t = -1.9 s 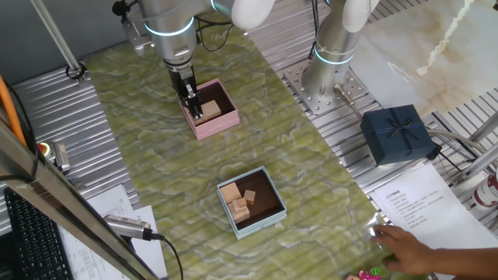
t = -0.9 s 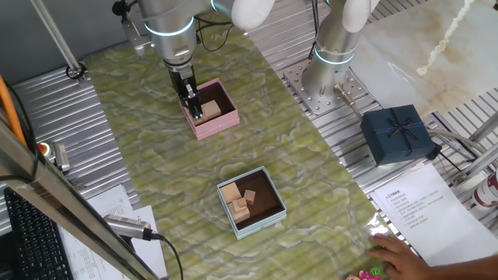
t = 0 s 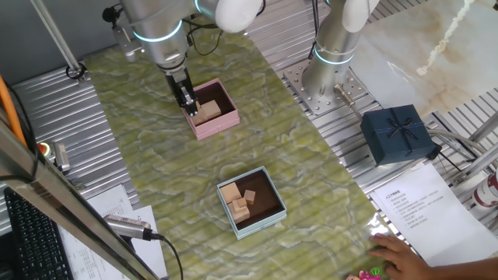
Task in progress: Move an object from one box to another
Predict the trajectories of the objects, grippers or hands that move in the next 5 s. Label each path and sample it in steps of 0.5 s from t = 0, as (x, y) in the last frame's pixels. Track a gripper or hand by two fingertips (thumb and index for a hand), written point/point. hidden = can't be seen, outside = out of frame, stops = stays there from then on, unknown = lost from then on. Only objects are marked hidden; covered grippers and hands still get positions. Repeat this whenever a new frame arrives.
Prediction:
gripper: (191, 113)/(183, 98) (189, 108)/(187, 105) (188, 107)/(188, 107) stops

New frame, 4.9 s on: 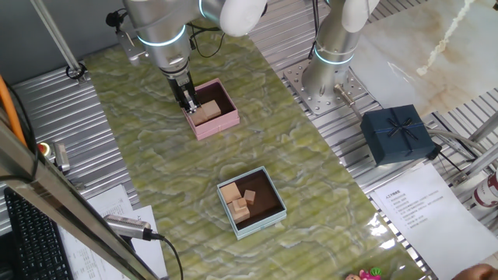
gripper: (189, 109)/(189, 109) (189, 109)/(189, 109) (190, 109)/(190, 109) (190, 108)/(190, 108) (192, 104)/(192, 104) (195, 101)/(194, 99) (204, 108)/(196, 97) (207, 111)/(197, 97) (210, 112)/(197, 95) (210, 114)/(198, 97) (209, 113)/(200, 100)

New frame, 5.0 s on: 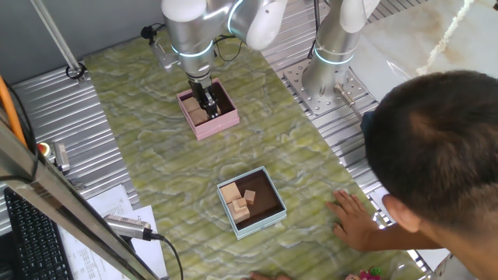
wooden cube block: (211, 110) (211, 110) (209, 107) (206, 99) (205, 103) (202, 118) (199, 127) (196, 131) (195, 131) (193, 133) (192, 136)
hand on the right: (334, 226)/(328, 203) (334, 226)/(328, 203) (334, 226)/(328, 203) (335, 226)/(328, 203) (258, 138)/(248, 113) (252, 134)/(240, 108) (250, 140)/(236, 121) (237, 153)/(222, 143) (237, 152)/(225, 138) (237, 155)/(225, 139) (308, 197)/(298, 174)
gripper: (209, 113)/(200, 100) (208, 112)/(201, 101) (206, 105)/(198, 95) (203, 96)/(195, 86) (201, 103)/(194, 92) (207, 119)/(201, 107) (208, 126)/(201, 113) (207, 128)/(200, 115) (205, 130)/(199, 118) (204, 132)/(199, 119) (203, 135)/(197, 122)

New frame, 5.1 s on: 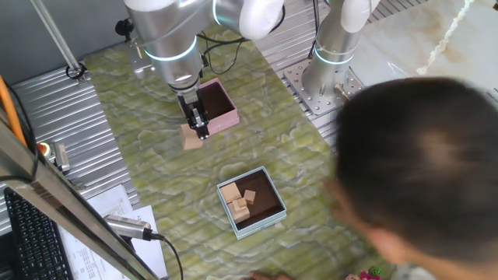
wooden cube block: (191, 137) (191, 138) (190, 142) (191, 145) (192, 146) (193, 147) (200, 152) (219, 163) (229, 169) (234, 171) (240, 172)
gripper: (203, 135)/(197, 122) (202, 136)/(197, 123) (202, 140)/(197, 127) (202, 140)/(198, 128) (201, 141)/(196, 130) (202, 140)/(197, 130) (209, 146)/(202, 135) (231, 164)/(225, 152) (238, 164)/(232, 151) (239, 164)/(231, 151) (253, 170)/(246, 157)

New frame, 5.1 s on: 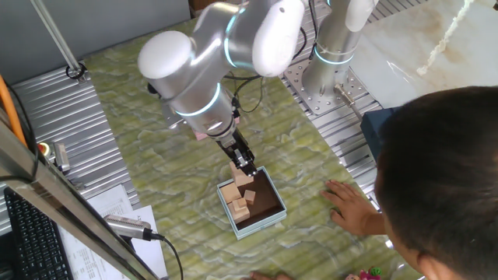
wooden cube block: (241, 173) (245, 174) (248, 177) (249, 182) (250, 185) (250, 186) stops
gripper: (253, 171)/(247, 157) (258, 172)/(252, 158) (261, 176)/(256, 162) (263, 181)/(258, 167) (263, 185)/(258, 171) (264, 187)/(259, 173) (264, 188)/(259, 174) (264, 189)/(259, 175) (264, 189)/(259, 175) (264, 191)/(258, 173) (261, 185)/(254, 166)

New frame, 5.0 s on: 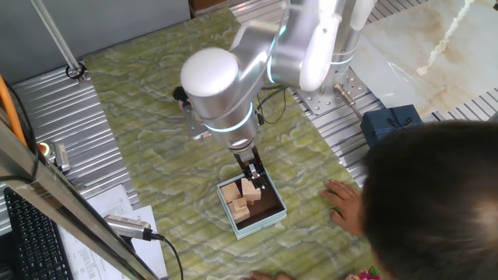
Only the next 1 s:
gripper: (261, 185)/(254, 166) (247, 168)/(240, 153) (225, 135)/(223, 133)

